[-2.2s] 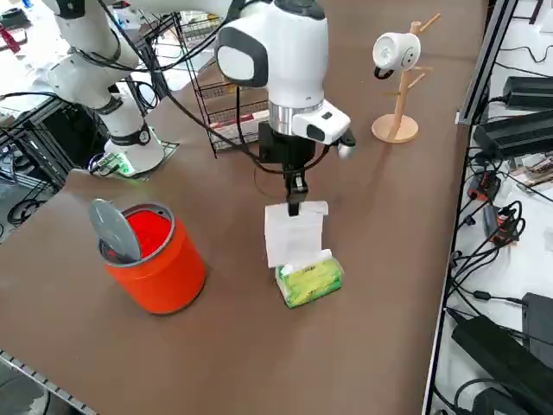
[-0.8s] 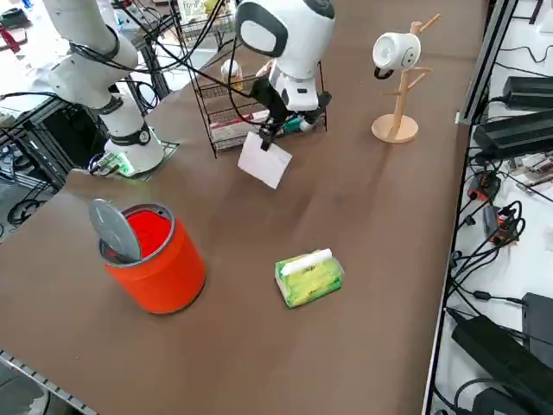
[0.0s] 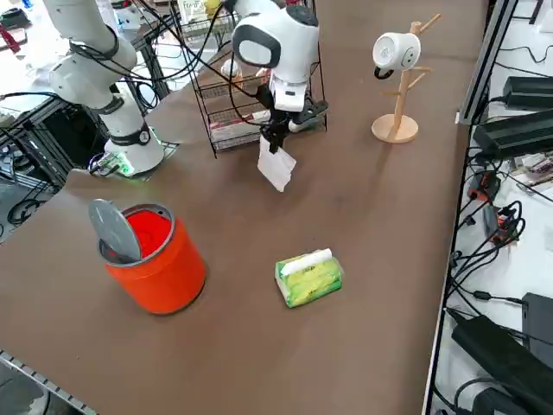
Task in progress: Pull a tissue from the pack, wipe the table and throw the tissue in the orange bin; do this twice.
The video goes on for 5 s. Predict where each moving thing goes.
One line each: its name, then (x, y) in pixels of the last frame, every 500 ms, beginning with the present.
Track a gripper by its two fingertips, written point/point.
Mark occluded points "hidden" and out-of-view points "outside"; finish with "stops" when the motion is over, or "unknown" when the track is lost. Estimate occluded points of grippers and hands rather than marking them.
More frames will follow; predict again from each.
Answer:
white tissue: (276, 164) (273, 169) (271, 175) (271, 175) (272, 174) (275, 172) (280, 169) (285, 167) (293, 162) (294, 160) (287, 163)
gripper: (276, 151)/(276, 151) (273, 160)/(273, 159) (267, 164)/(267, 164) (271, 167)/(272, 167) (273, 170)/(273, 169) (283, 166)/(283, 166) (293, 159)/(293, 159) (301, 154)/(301, 153) (307, 149)/(308, 148) (313, 145)/(313, 145) (298, 149)/(298, 149)

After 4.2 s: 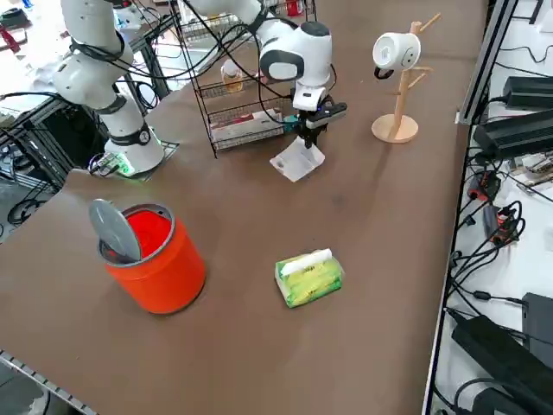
white tissue: (297, 159) (290, 162) (283, 165) (279, 168) (277, 173) (276, 177) (271, 179) (266, 181) (260, 182) (253, 182) (245, 181)
gripper: (311, 146)/(312, 146) (307, 147)/(307, 146) (290, 152)/(290, 152) (277, 169)/(277, 169) (274, 174)/(274, 174) (270, 178)/(271, 178) (262, 183)/(262, 182) (256, 184)/(257, 184) (246, 186)/(247, 186) (236, 187)/(236, 186) (230, 183)/(230, 182)

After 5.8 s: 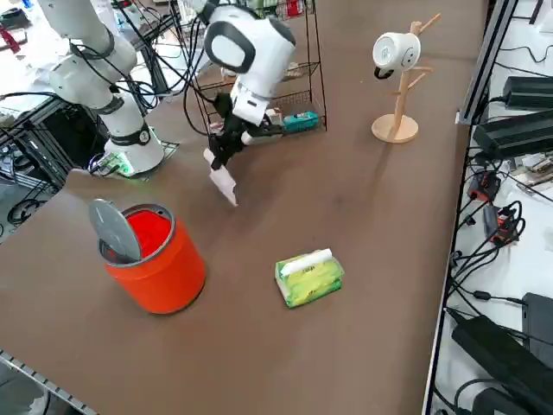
white tissue: (221, 176) (203, 170) (185, 164) (168, 157) (160, 175) (152, 193) (144, 210) hidden hidden hidden hidden
gripper: (217, 167)/(218, 167) (207, 147)/(208, 146) (184, 136)/(185, 136) (159, 142)/(160, 142) (123, 163)/(124, 163) (116, 183)/(117, 183) (114, 207)/(138, 192) (118, 201)/(155, 177) (145, 168)/(182, 140) (170, 121)/(204, 90) (213, 63)/(237, 37)

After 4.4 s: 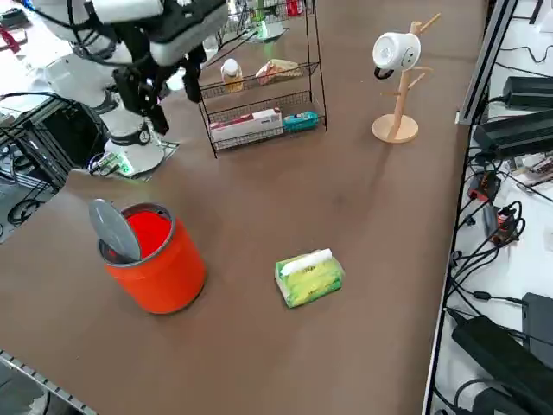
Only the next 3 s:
gripper: (162, 132)/(197, 101) (204, 76)/(230, 49) (235, 42)/(256, 19) (258, 25)/(276, 5) (258, 26)/(275, 6) (249, 24)/(266, 5) (250, 23)/(266, 4)

